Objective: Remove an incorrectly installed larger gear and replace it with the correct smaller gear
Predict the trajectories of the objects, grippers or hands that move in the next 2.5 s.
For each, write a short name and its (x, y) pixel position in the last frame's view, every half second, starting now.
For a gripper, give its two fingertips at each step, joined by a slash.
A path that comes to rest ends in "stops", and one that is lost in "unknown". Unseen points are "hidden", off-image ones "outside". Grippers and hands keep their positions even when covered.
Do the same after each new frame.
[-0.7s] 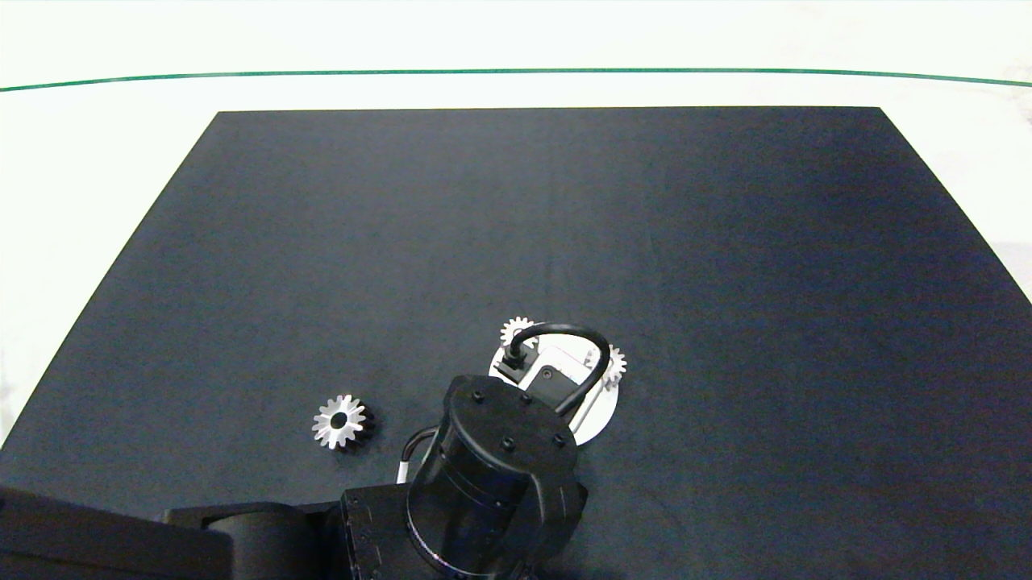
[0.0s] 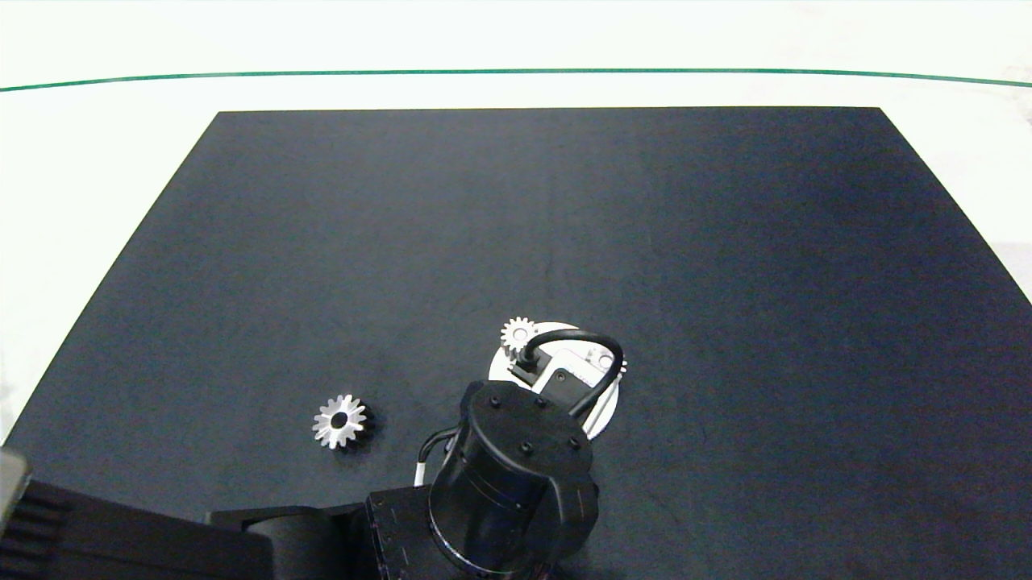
robot's left gripper: (539, 415)/(555, 428) (531, 409)/(547, 421) (529, 411)/(545, 423) (497, 389)/(578, 452) (497, 387)/(578, 449) (469, 364)/(560, 429)

